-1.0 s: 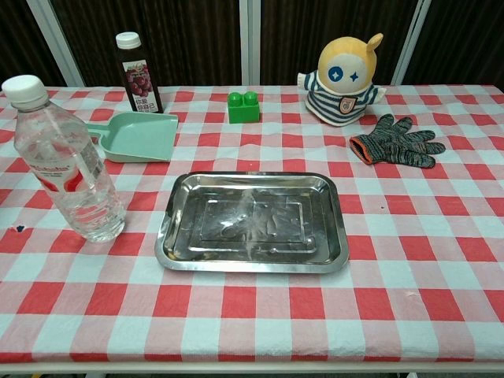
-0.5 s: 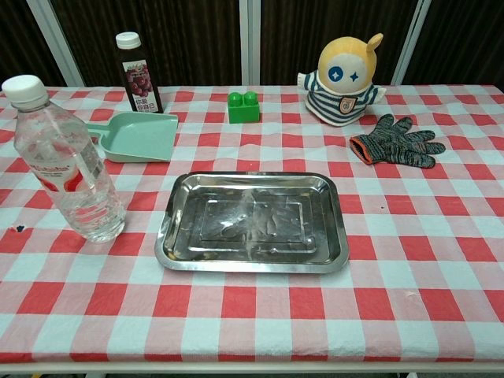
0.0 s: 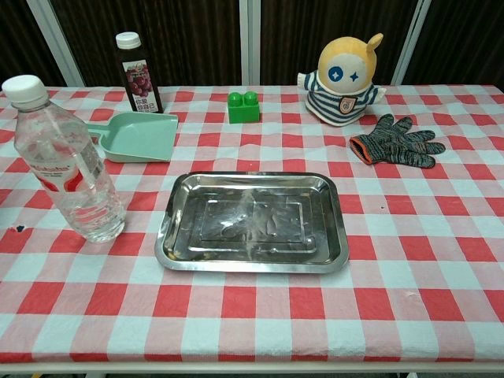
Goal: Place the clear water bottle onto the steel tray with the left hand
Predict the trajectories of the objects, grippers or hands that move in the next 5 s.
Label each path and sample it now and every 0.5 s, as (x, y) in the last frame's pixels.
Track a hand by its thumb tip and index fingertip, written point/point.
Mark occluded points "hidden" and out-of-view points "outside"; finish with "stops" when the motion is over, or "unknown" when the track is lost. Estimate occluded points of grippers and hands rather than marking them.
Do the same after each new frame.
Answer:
clear water bottle: (67, 165) (67, 165) (67, 165) (66, 164) (67, 158) (65, 44) (75, 18) (79, 7) (85, 48) (60, 48) (50, 32)
left robot hand: outside (20, 195)/(20, 125) (72, 188)/(58, 115) (91, 172)/(89, 120) (97, 158)/(85, 120) outside outside outside (115, 62)/(102, 35) (87, 35)/(73, 15) (79, 15)/(64, 1)

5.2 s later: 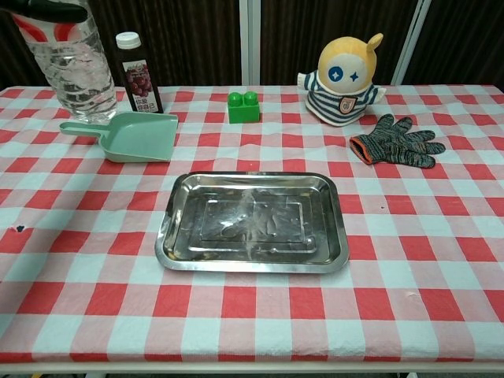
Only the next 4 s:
clear water bottle: (57, 30) (135, 72) (194, 138) (202, 153) (200, 162) (205, 161) stops
left robot hand: (87, 13)/(71, 0) (165, 64)/(150, 38) (228, 144)/(209, 106) (234, 158)/(217, 118) (231, 169)/(216, 124) (233, 163)/(227, 94) (216, 89)/(202, 32) outside outside

